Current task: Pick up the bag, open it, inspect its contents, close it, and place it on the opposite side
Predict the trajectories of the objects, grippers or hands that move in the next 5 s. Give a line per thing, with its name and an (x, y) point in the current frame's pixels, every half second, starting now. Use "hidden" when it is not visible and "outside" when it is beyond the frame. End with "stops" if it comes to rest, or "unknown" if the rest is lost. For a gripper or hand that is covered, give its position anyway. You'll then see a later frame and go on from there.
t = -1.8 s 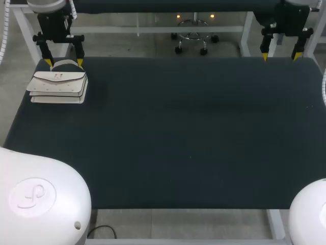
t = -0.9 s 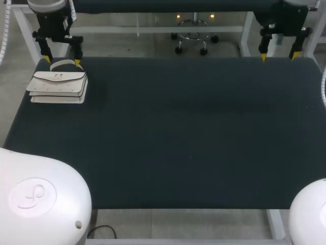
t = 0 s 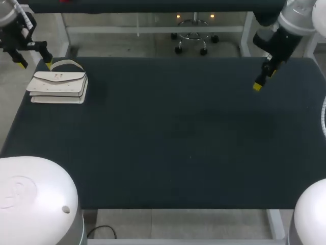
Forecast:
robot's left gripper: (37, 63) (28, 68) (24, 69) (23, 73) (23, 72) (19, 74) (18, 76) (22, 81) (25, 80) (29, 81) (31, 82)
robot's right gripper: (264, 78) (259, 89) (248, 93) (246, 96) (244, 95) (238, 97) stops

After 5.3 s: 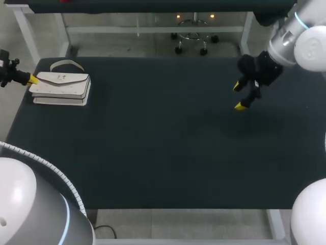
white handbag: (61, 86) (74, 90) (82, 93) (90, 95) (102, 99) (116, 103) (122, 105) stops
robot's left gripper: (33, 82) (46, 86) (50, 89) (58, 92) (79, 97) (91, 100) (95, 102) (91, 103) (91, 99) (97, 101) (96, 102)

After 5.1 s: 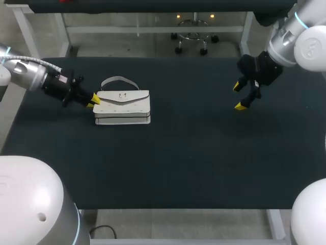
white handbag: (122, 105) (132, 108) (141, 111) (149, 113) (160, 116) (174, 119) (178, 118) (180, 118) (183, 118) stops
robot's left gripper: (95, 102) (97, 103) (111, 107) (121, 110) (133, 115) (147, 117) (152, 114) (152, 117) (155, 116) (152, 113) (142, 106)

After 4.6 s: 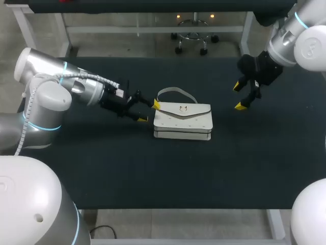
robot's left gripper: (150, 112) (141, 105) (137, 101) (135, 96) (137, 92) (136, 89) (137, 85) (136, 81) (137, 80) (143, 82) (148, 86)
robot's right gripper: (238, 96) (239, 95) (238, 90) (237, 89) (231, 92) (229, 96) (224, 97) (212, 108) (209, 115) (205, 122) (204, 124)

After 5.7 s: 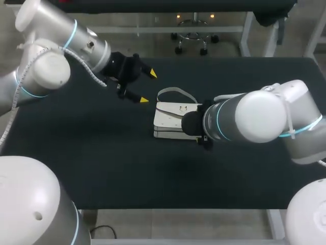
robot's left gripper: (149, 87) (148, 87) (149, 88) (149, 88) (152, 90) (152, 92) (158, 102) (167, 110) (170, 113) (172, 112) (173, 109)

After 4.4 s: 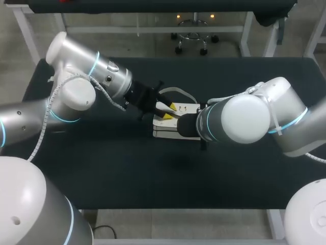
robot's left gripper: (172, 112) (173, 110) (173, 103) (172, 90) (173, 94) (174, 98) (178, 98) (181, 97) (180, 97) (179, 97) (178, 96)

